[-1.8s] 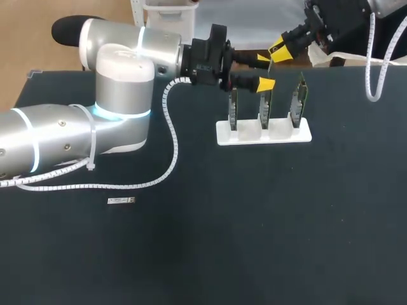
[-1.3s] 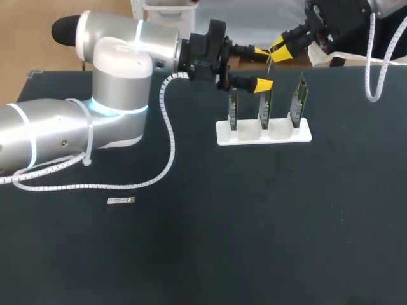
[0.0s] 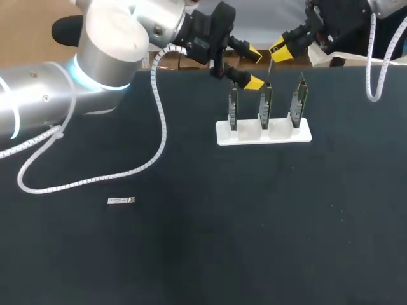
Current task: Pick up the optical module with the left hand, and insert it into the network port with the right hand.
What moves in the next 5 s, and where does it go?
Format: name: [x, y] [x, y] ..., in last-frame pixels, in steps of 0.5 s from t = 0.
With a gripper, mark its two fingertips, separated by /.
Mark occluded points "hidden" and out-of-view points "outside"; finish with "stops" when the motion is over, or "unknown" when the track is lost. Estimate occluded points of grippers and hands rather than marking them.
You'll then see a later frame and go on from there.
silver optical module: [271, 65] [271, 65] [271, 65] [270, 67] [269, 68] [268, 70] [268, 71] stops
robot's left gripper: [259, 60]/[260, 84] [256, 66]/[259, 88] stops
robot's right gripper: [273, 57]/[272, 53] [274, 57]/[272, 54] [273, 57]/[272, 54] [274, 59]/[273, 56] [271, 62]/[270, 58] [269, 65]/[268, 62] [268, 68]/[267, 65] stops

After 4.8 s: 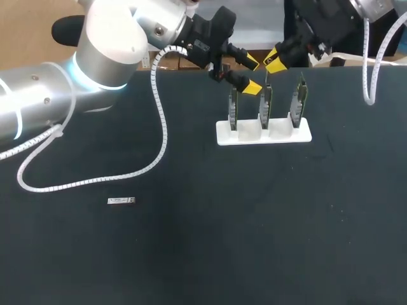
silver optical module: [267, 73] [268, 74] [268, 76] [268, 77] [268, 78] [269, 78] [269, 78] [269, 78] [269, 78] [269, 79] [268, 82]
robot's right gripper: [268, 68]/[267, 65] [269, 70]/[268, 66] [269, 72]/[267, 68] [269, 74]/[268, 70] [268, 77]/[267, 72] [272, 81]/[267, 59] [285, 75]/[278, 52] [290, 65]/[285, 50] [274, 57]/[274, 57] [268, 63]/[268, 62] [266, 65]/[265, 65]

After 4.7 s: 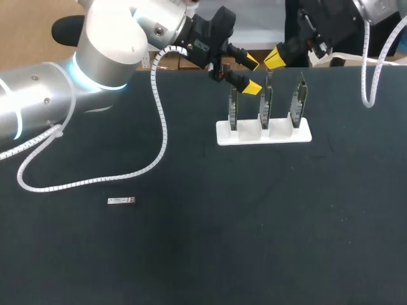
silver optical module: [268, 80] [268, 83] [268, 88] stops
robot's right gripper: [267, 64]/[267, 64] [266, 68]/[266, 68] [266, 75]/[266, 75] [266, 76]/[266, 76] [266, 77]/[266, 76] [265, 78]/[265, 78] [267, 72]/[267, 72] [302, 62]/[302, 62] [327, 68]/[327, 68] [325, 70]/[325, 70] [320, 71]/[320, 71]

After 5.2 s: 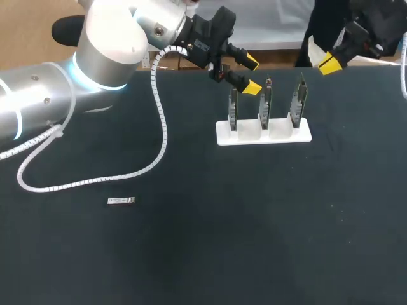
robot's left gripper: [256, 68]/[258, 89] [256, 68]/[258, 89] [255, 54]/[255, 79] [208, 45]/[205, 74] [132, 96]/[133, 122] [121, 108]/[126, 139] [111, 133]/[116, 169] [98, 159]/[100, 194] [109, 176]/[106, 211] [107, 180]/[106, 214] [109, 187]/[108, 219]
robot's right gripper: [320, 70]/[320, 70] [326, 77]/[314, 64] [328, 80]/[312, 61] stops

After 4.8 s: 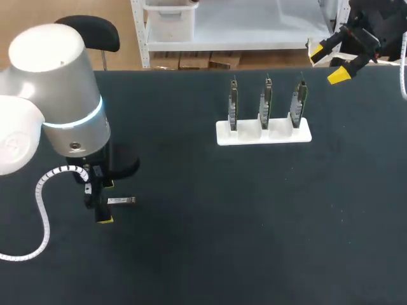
silver optical module: [121, 201] [121, 201] [121, 201] [122, 201] [126, 188] [145, 128] [167, 99] [190, 79] [213, 61] [237, 52] [258, 41]
robot's left gripper: [108, 187]/[108, 220] [113, 188]/[112, 219] [113, 190]/[112, 221] [112, 201]/[112, 211] [117, 200]/[117, 204] [136, 138]/[137, 142] [137, 118]/[138, 122] [167, 97]/[168, 102] [213, 66]/[214, 71] [231, 61]/[232, 66] [260, 48]/[260, 53]

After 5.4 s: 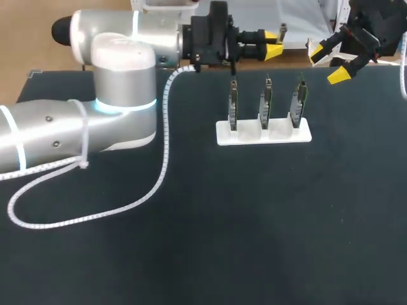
silver optical module: [281, 36] [292, 38] [303, 43] [310, 48] [310, 51] stops
robot's left gripper: [280, 43]/[281, 47] [296, 44]/[296, 48] [300, 52]/[301, 56] [311, 57]/[312, 60] [309, 58]/[310, 62] stops
robot's right gripper: [328, 80]/[311, 61] [328, 80]/[311, 61] [328, 80]/[311, 61] [328, 80]/[311, 61] [328, 80]/[311, 61] [328, 80]/[311, 61] [328, 80]/[311, 61] [327, 77]/[312, 58] [327, 57]/[314, 36] [324, 55]/[309, 34] [317, 57]/[304, 37]

